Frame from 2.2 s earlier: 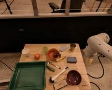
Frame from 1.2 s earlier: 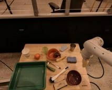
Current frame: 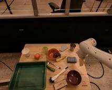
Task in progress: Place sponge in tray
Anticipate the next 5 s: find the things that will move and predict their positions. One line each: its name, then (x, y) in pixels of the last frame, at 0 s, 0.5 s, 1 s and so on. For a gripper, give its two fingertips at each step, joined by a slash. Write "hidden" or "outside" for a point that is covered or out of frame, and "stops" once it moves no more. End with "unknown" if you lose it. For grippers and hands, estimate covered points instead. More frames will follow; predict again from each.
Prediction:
robot's right gripper: (80, 66)/(76, 55) (80, 66)/(75, 55) (79, 66)/(73, 55) (78, 65)/(72, 55) (77, 65)/(71, 55) (77, 64)/(71, 55) (77, 64)/(71, 55) (77, 65)/(71, 55) (77, 65)/(71, 56) (77, 65)/(71, 56) (77, 65)/(70, 57)

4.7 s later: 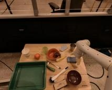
robot's right gripper: (77, 65)/(70, 56) (77, 65)/(70, 57) (77, 65)/(70, 57) (77, 66)/(70, 57) (77, 66)/(70, 58) (77, 67)/(70, 58) (77, 67)/(70, 58) (77, 67)/(70, 59) (77, 67)/(70, 59) stops

